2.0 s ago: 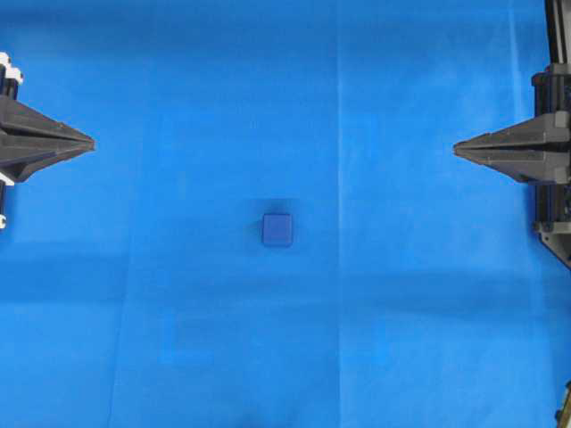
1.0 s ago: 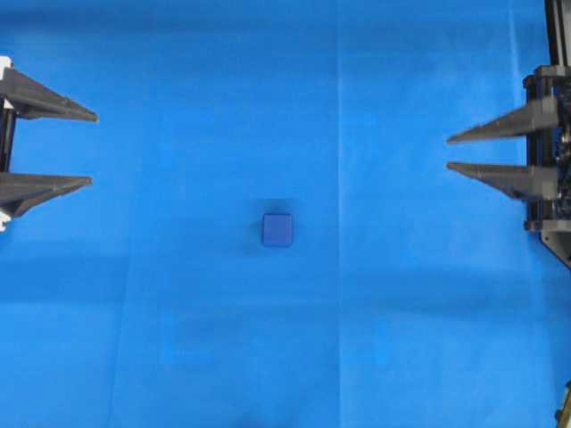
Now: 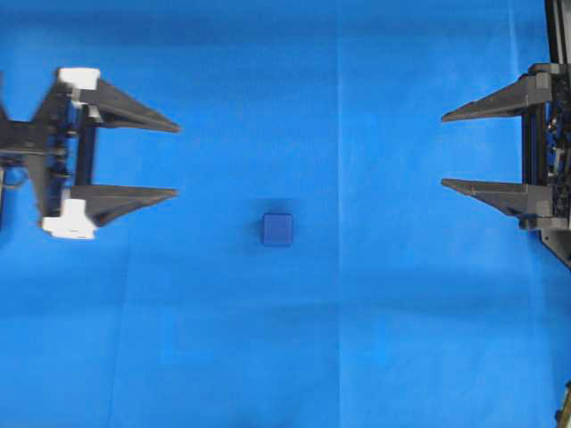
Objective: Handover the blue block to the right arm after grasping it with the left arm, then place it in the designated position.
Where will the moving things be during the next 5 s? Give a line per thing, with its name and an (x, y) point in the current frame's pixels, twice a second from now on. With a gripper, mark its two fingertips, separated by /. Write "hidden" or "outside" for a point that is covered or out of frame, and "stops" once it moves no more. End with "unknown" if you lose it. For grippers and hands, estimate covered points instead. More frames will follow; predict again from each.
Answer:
robot's left gripper: (181, 122)/(174, 198) (290, 133)/(287, 210) (318, 142)/(316, 217) (306, 173)/(306, 241) (294, 188)/(292, 256) (294, 189)/(291, 256) (293, 189)/(291, 256) (293, 188)/(291, 255) (293, 203)/(292, 264) (291, 214)/(291, 270) (291, 215)/(291, 269)
robot's right gripper: (452, 191)/(446, 111) (449, 189)/(444, 109) (448, 189)/(443, 109) (445, 190)/(441, 111) (445, 190)/(441, 111) (443, 191)/(439, 112) (442, 191)/(438, 112) (442, 191)/(437, 113) (439, 192)/(435, 114) stops

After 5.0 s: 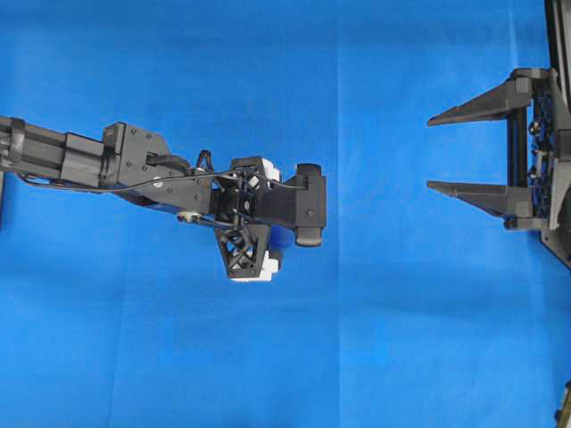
blue block: (277, 229) (277, 227) (277, 227) (275, 216) (273, 203) (271, 198) (270, 197) (270, 197) (270, 197) (263, 193) (243, 177)
robot's left gripper: (291, 215)/(291, 269) (288, 227)/(288, 258) (288, 227)/(287, 259) (286, 218)/(285, 252) (289, 199)/(287, 238) (286, 192)/(284, 232) (285, 192)/(283, 232) (285, 192)/(283, 232) (285, 192)/(284, 232) (280, 188)/(277, 228) (259, 164)/(256, 208)

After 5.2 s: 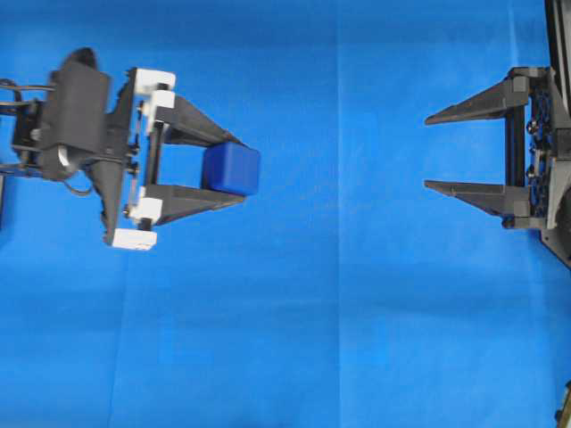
blue block: (231, 169) (219, 164) stops
robot's left gripper: (246, 153)/(242, 199) (235, 147)/(230, 194) stops
robot's right gripper: (433, 193)/(430, 115) (433, 194)/(430, 115) (430, 194)/(431, 118) (428, 185)/(435, 147) (428, 187)/(436, 150) (428, 187)/(437, 150) (429, 187)/(438, 150) (428, 187)/(437, 151) (391, 191)/(394, 153) (297, 193)/(283, 155) (226, 195)/(201, 157)

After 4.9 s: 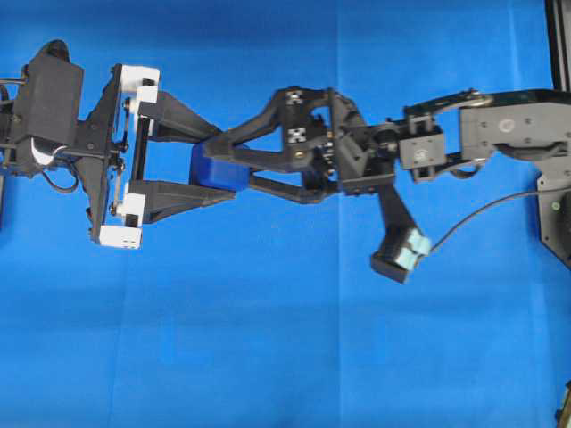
blue block: (219, 164) (219, 164) (219, 164) (222, 165) (228, 167) (292, 159) (327, 154) (329, 157) (343, 149) stops
robot's left gripper: (235, 147)/(230, 193) (235, 147)/(230, 194) (234, 146)/(230, 192) (236, 137)/(229, 202) (237, 128)/(228, 211) stops
robot's right gripper: (232, 194)/(208, 156) (222, 192)/(203, 163) (222, 187)/(205, 164) (222, 186)/(205, 162) (227, 188)/(210, 164) (293, 177)/(280, 153) (326, 172)/(316, 145) (327, 180)/(319, 134) (340, 179)/(337, 129) stops

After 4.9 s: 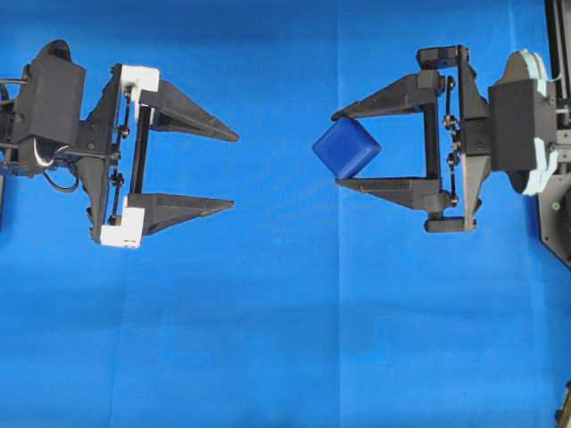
blue block: (346, 148) (348, 149) (368, 167) (385, 166) (388, 166) (368, 181) (310, 219) (273, 235) (269, 237) (270, 236) (301, 232)
robot's right gripper: (341, 179)/(338, 129) (342, 180)/(340, 131) (362, 195)/(362, 148) (380, 193)/(381, 148) (380, 192)/(382, 148) (361, 213)/(361, 170) (307, 248)/(305, 212) (272, 262)/(272, 229) (270, 264)/(270, 232) (269, 263)/(269, 231) (269, 270)/(269, 224)

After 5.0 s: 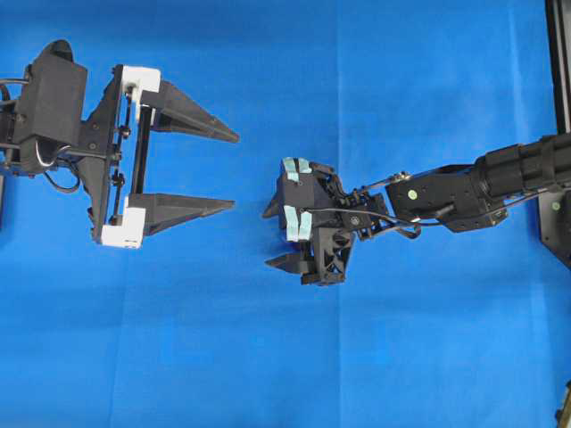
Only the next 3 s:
robot's right gripper: (269, 270)/(269, 224) (271, 268)/(271, 219) (295, 238)/(297, 180) (346, 204)/(348, 138) (359, 201)/(360, 134) (357, 208)/(350, 140) (359, 210)/(351, 142)

